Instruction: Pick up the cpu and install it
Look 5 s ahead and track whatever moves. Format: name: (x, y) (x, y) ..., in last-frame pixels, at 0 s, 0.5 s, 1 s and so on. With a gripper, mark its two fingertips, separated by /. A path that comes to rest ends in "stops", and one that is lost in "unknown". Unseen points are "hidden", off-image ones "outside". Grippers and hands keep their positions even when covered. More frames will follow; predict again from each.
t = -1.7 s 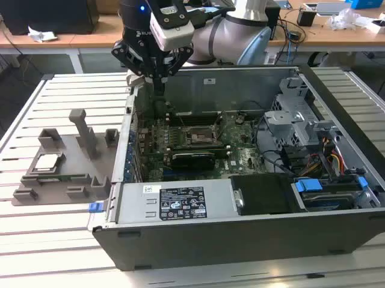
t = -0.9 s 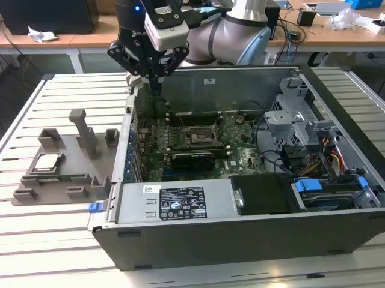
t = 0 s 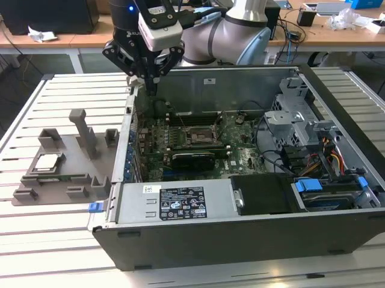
gripper: (151, 98)/(151, 98) (146, 98)/(145, 98) (143, 98)/(143, 98) (139, 98)/(138, 98) (133, 99)/(133, 99) (126, 99)/(126, 99) (121, 99)/(121, 99) (115, 99)/(115, 99) (111, 100)/(110, 100) (106, 100)/(106, 100) (102, 100)/(102, 100)

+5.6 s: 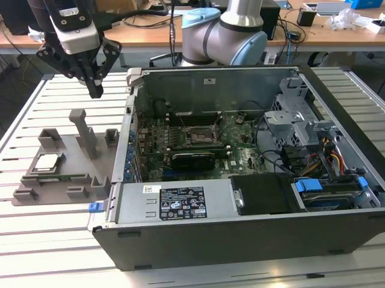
gripper: (95, 100)/(95, 100) (90, 101)/(89, 101) (86, 101)/(85, 101) (78, 101)/(78, 101) (67, 102)/(66, 102) (59, 102)/(59, 102) (54, 103)/(54, 103) (47, 103)/(47, 103) (41, 104)/(40, 104) (36, 104)/(36, 104) (32, 104)/(31, 104)

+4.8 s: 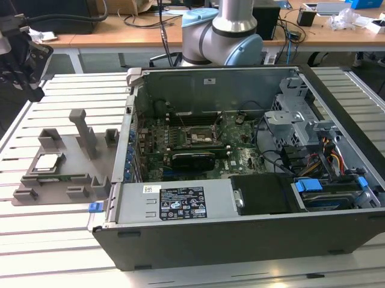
gripper: (33, 104)/(33, 104) (29, 105)/(28, 105) (24, 105)/(24, 105) (19, 105)/(18, 105) (14, 106)/(14, 106) (10, 106)/(10, 106) (6, 107)/(6, 107) outside outside outside outside

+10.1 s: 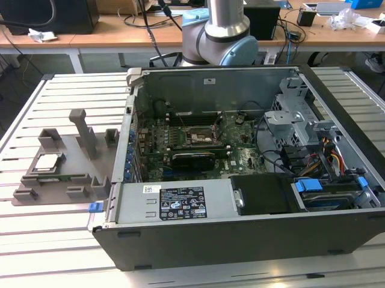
gripper: outside outside outside outside outside (0, 115)/outside (3, 118)/outside (4, 120)/outside (5, 121)/outside (7, 124)/outside (8, 125)/outside

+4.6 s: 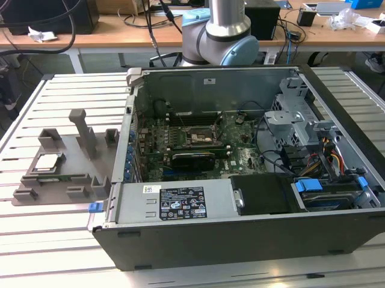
gripper: (7, 124)/outside (8, 125)/outside (9, 127)/outside (10, 129)/outside (11, 130)/outside (14, 134)/outside (15, 136)/outside (16, 137)/outside (17, 139)/outside (19, 141)/outside (20, 142)/outside

